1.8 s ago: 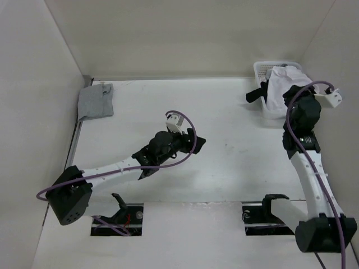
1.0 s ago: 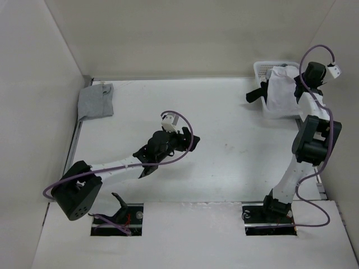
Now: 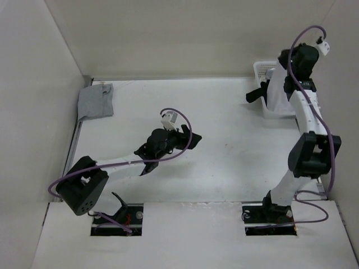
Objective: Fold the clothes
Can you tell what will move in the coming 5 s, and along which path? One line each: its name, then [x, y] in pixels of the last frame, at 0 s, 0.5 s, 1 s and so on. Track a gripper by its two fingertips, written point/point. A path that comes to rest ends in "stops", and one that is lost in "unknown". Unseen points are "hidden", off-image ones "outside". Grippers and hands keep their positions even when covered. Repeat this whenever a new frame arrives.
white tank top: [282, 87] [244, 114] [220, 138] [218, 141] [218, 141] [209, 141] [189, 108] [179, 101] [181, 124] [183, 136] [183, 136]
robot's left gripper: [189, 135]/[201, 136] [154, 127]/[165, 123] [149, 144]/[158, 141] [160, 165]/[172, 164] [171, 160]/[174, 160] [163, 149]/[164, 149] [146, 108]/[147, 107] [134, 44]/[135, 43] [137, 118]/[140, 116] [138, 157]/[143, 153] [145, 179]/[151, 177]
robot's right gripper: [284, 51]/[284, 51] [188, 118]/[188, 118] [198, 148]/[198, 148] [225, 163]/[232, 168] [226, 160]/[232, 165] [223, 156]/[223, 156] [239, 105]/[239, 105] [233, 20]/[233, 20] [208, 136]/[208, 136] [215, 163]/[215, 163] [216, 163]/[216, 163]

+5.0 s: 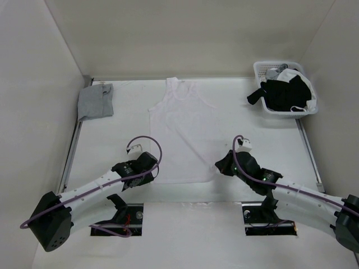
white tank top: [183, 136] [183, 136] [184, 130] [182, 127] [184, 121] [182, 80] [180, 75] [179, 129] [179, 138] [182, 127] [185, 119]
robot's left gripper: [145, 179]/[150, 177] [150, 181]/[155, 180] [154, 147]/[155, 147] [117, 99]/[119, 98] [130, 66]/[132, 65] [113, 22]/[114, 21] [131, 78]/[132, 77] [129, 144]/[130, 143] [136, 133]/[138, 132] [151, 87]/[152, 86] [142, 105]/[146, 101]
robot's right gripper: [216, 163]/[216, 163] [215, 163]/[215, 163] [220, 155]/[220, 155] [265, 117]/[265, 117] [240, 63]/[240, 63] [240, 10]/[240, 10] [231, 90]/[231, 90] [211, 180]/[211, 180] [217, 154]/[217, 154] [223, 103]/[223, 103] [220, 100]/[224, 103]

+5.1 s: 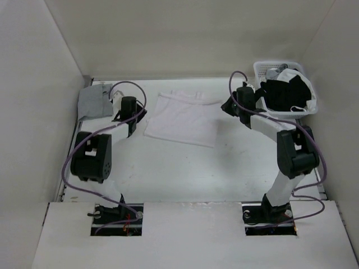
white tank top: [185, 119] [185, 119] [185, 119] [185, 119] [185, 119] [183, 122] [175, 142] [175, 162] [181, 148] [183, 140] [183, 149]
robot's left gripper: [140, 113]/[144, 109] [143, 136]/[147, 132] [143, 132]/[144, 131] [143, 134]/[146, 131] [144, 134]/[145, 133] [143, 131]/[143, 130] [117, 114]/[118, 113] [128, 123]/[129, 122] [144, 110]/[145, 109] [140, 126]/[141, 125] [139, 136]/[139, 135]
robot's right gripper: [222, 107]/[223, 107] [215, 143]/[219, 145] [213, 144]/[218, 147] [212, 143]/[217, 147] [213, 144]/[216, 147] [212, 144]/[212, 144] [226, 141]/[226, 141] [226, 132]/[226, 132] [216, 114]/[216, 114] [223, 127]/[223, 127] [223, 144]/[223, 144]

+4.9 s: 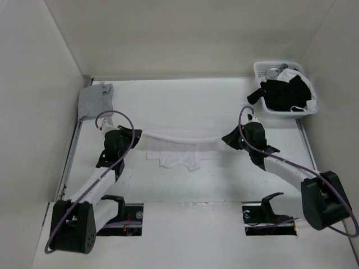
white tank top: [183, 149] [185, 150] [185, 152] [185, 152] [182, 152] [179, 152] [175, 151] [172, 151] [178, 154] [180, 156] [177, 158]
robot's left gripper: [140, 131]/[140, 130] [140, 148]/[141, 147] [138, 161]/[140, 158] [176, 149]/[179, 147] [163, 156]/[166, 154] [178, 155]/[182, 154] [179, 164]/[182, 163] [178, 160]/[181, 158] [168, 150]/[172, 148] [155, 145]/[158, 143] [149, 146]/[152, 144]
robot's right gripper: [223, 138]/[223, 138] [225, 152]/[225, 152] [221, 161]/[224, 162] [223, 154]/[224, 155] [215, 158]/[220, 159] [207, 157]/[212, 160] [205, 157]/[206, 158] [208, 159]/[208, 159] [217, 147]/[217, 147] [184, 135]/[184, 135] [157, 144]/[164, 145]

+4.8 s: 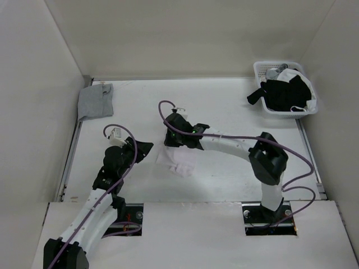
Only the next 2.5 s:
robot's left gripper: [149, 146]/[152, 143] [158, 146]/[161, 144] [163, 156]/[167, 154] [156, 157]/[163, 153] [134, 152]/[145, 146] [123, 157]/[134, 148]
robot's right gripper: [166, 142]/[166, 142] [174, 142]/[174, 142] [187, 140]/[187, 140] [188, 137]/[188, 137] [197, 126]/[206, 128] [212, 132]/[222, 135]

